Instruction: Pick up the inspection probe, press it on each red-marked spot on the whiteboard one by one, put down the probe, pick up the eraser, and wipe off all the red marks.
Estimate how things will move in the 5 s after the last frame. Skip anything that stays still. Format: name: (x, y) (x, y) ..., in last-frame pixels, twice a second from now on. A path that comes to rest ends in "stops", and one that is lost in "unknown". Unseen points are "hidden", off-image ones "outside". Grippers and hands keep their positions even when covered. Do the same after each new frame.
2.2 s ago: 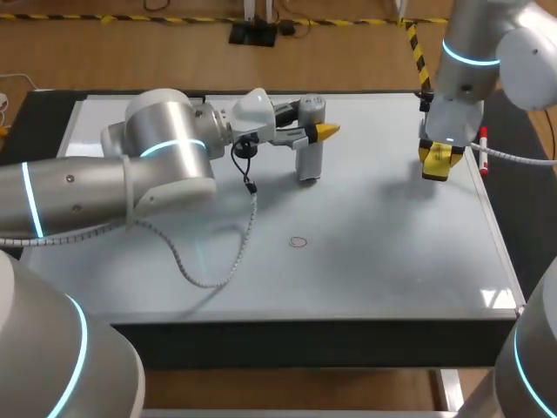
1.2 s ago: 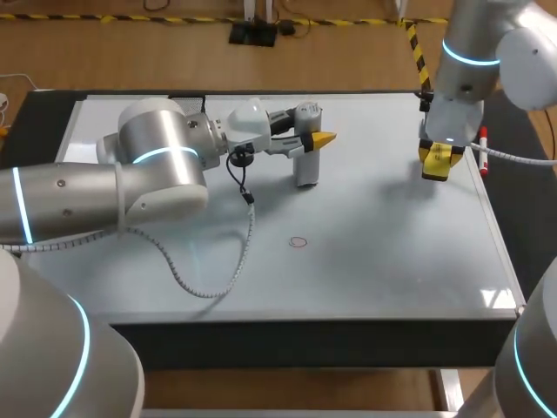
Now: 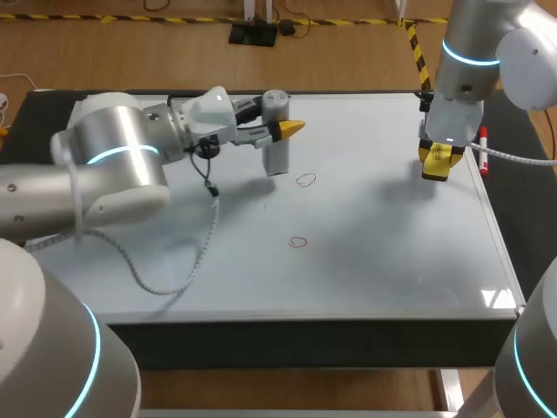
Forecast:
gray cylindrical inspection probe: (276, 132) (229, 141) (181, 152) (162, 158) (151, 161) stops
yellow whiteboard eraser: (438, 159) (438, 159) (438, 159) (438, 159) (424, 159) (377, 163) (326, 167) (304, 171) (299, 177) (294, 182) (312, 181)
robot's left gripper: (289, 109) (240, 115) (192, 127) (161, 135) stops
robot's right gripper: (438, 160) (438, 160) (438, 160) (438, 160) (429, 159) (377, 164) (325, 168) (289, 173) (288, 179) (295, 183) (313, 183)

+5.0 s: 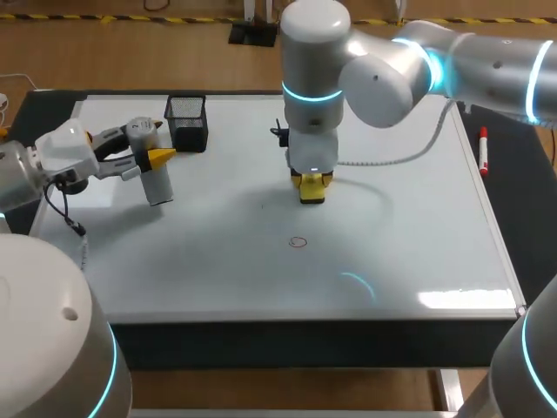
yellow whiteboard eraser: (312, 181) (326, 180) (331, 174) (321, 175) (306, 176) (310, 176) (327, 175) (351, 166) (380, 151) (411, 148) (424, 145)
robot's right gripper: (313, 183) (327, 182) (335, 180) (311, 169) (299, 178) (309, 178) (330, 177) (343, 168) (378, 151) (412, 150) (425, 147)

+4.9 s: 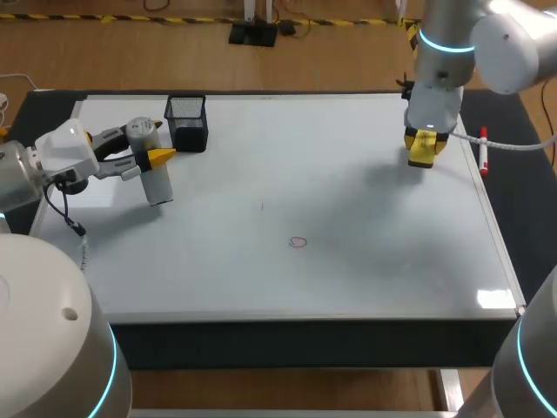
gray cylindrical inspection probe: (151, 161) (151, 161) (192, 165) (249, 185) (279, 202) (292, 206) (287, 204) (283, 201) (270, 196) (218, 180) (171, 174)
robot's left gripper: (160, 136) (160, 136) (201, 142) (262, 165) (296, 183) (308, 188) (310, 189) (310, 188) (288, 175) (235, 154) (181, 148)

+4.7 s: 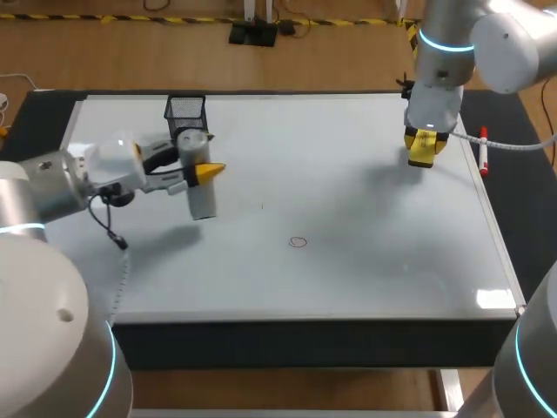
gray cylindrical inspection probe: (198, 174) (154, 173) (137, 176) stops
yellow whiteboard eraser: (424, 145) (424, 145) (423, 146) (413, 152) (379, 173) (336, 201) (304, 228) (282, 242) (279, 246) (286, 244) (303, 241)
robot's left gripper: (211, 150) (165, 149) (146, 152) stops
robot's right gripper: (425, 147) (425, 147) (425, 147) (415, 153) (381, 174) (337, 201) (302, 234) (281, 241) (279, 247) (286, 246) (305, 243)

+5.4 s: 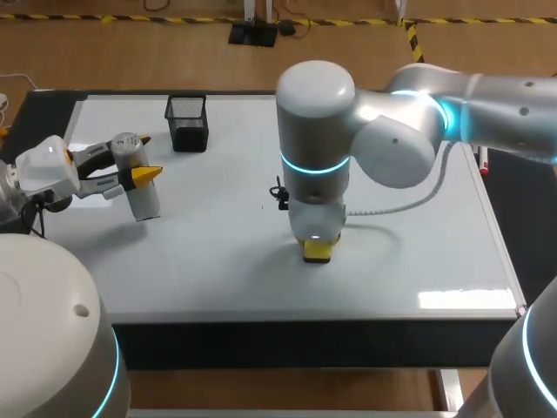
yellow whiteboard eraser: (318, 239) (325, 236) (337, 203) (340, 198) (355, 178) (368, 156) (374, 141) (375, 138) (372, 140) stops
robot's right gripper: (319, 242) (325, 238) (337, 204) (340, 203) (356, 177) (375, 153) (378, 141) (376, 140) (373, 143) (374, 143) (377, 137)

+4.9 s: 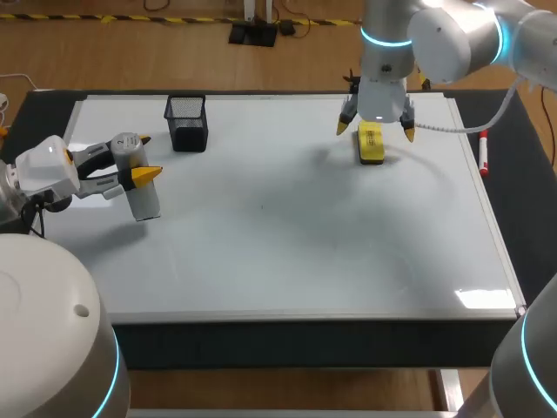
gray cylindrical inspection probe: (137, 177) (137, 177) (137, 177) (137, 177) (137, 177) (138, 172) (144, 139) (155, 92) (164, 72) (169, 67) (174, 63)
robot's left gripper: (146, 152) (146, 152) (146, 152) (146, 152) (146, 152) (148, 153) (151, 121) (167, 66) (174, 40) (184, 36) (184, 38)
robot's right gripper: (375, 138) (386, 135) (391, 114) (392, 80) (384, 66) stops

